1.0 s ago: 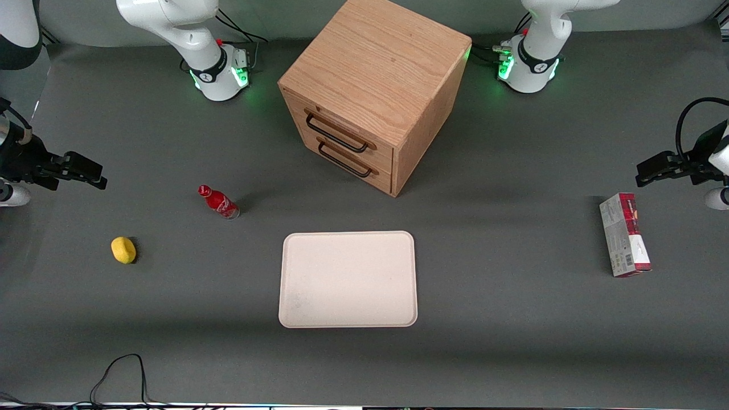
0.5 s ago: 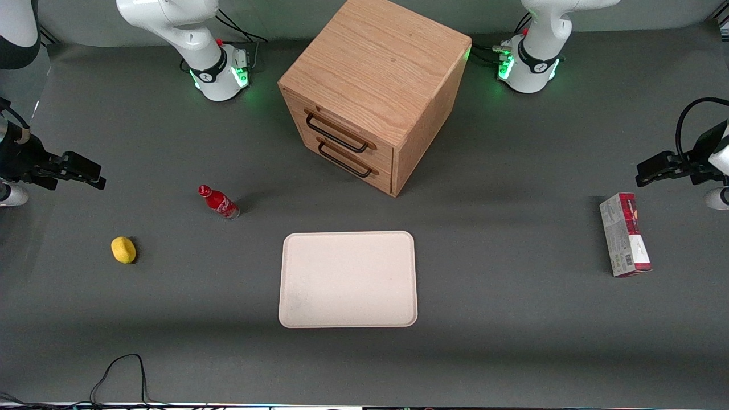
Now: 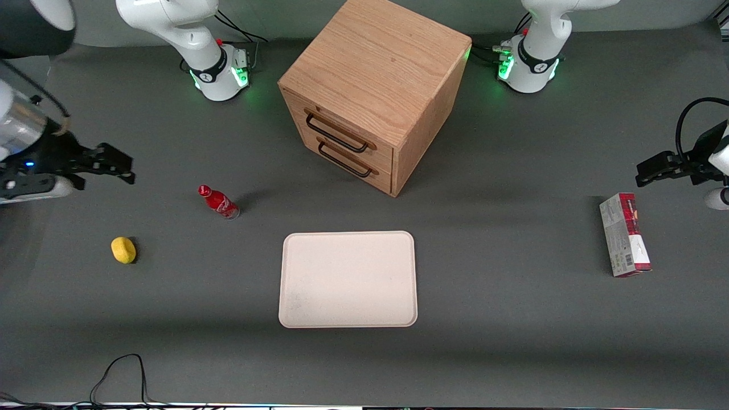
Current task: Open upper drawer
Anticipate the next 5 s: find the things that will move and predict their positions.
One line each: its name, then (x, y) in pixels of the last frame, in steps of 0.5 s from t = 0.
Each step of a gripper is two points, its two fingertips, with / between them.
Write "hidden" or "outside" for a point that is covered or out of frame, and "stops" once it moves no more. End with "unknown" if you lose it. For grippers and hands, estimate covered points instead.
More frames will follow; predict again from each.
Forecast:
wooden upper drawer with black handle: (367, 87) (367, 87) (367, 87) (367, 87) (367, 87) (367, 87) (367, 87) (367, 87) (367, 87) (363, 93) (351, 111)
gripper: (90, 186)/(136, 180) (204, 171)/(245, 149) (272, 148)/(304, 120) (293, 141)/(319, 108) (307, 137)/(330, 104) (312, 155)/(334, 125) (312, 162)/(333, 133) (313, 165)/(333, 137) (312, 168)/(333, 140) (309, 177)/(330, 149) (294, 197)/(317, 170)

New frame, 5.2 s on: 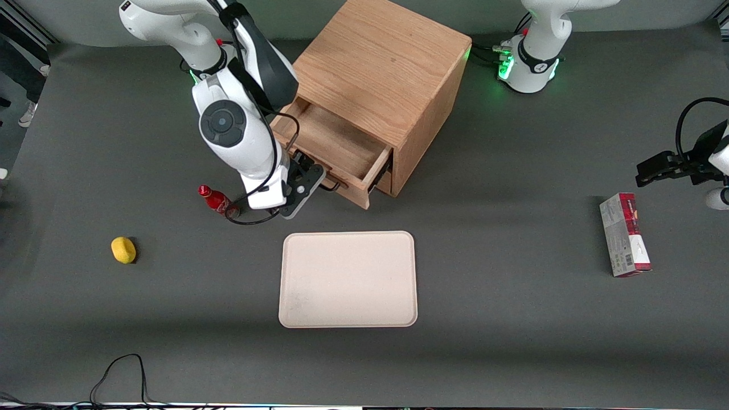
wooden upper drawer with black handle: (343, 123) (332, 138) (324, 152) (319, 159) (313, 166) stops
gripper: (285, 206)/(307, 178) (275, 221)/(298, 192) (263, 234)/(288, 206) (253, 244)/(278, 216) (248, 247)/(274, 218) (176, 236)/(215, 208) (120, 198)/(166, 184) (62, 192)/(107, 185) (46, 182)/(90, 176) (54, 188)/(98, 186) (50, 196)/(94, 194)

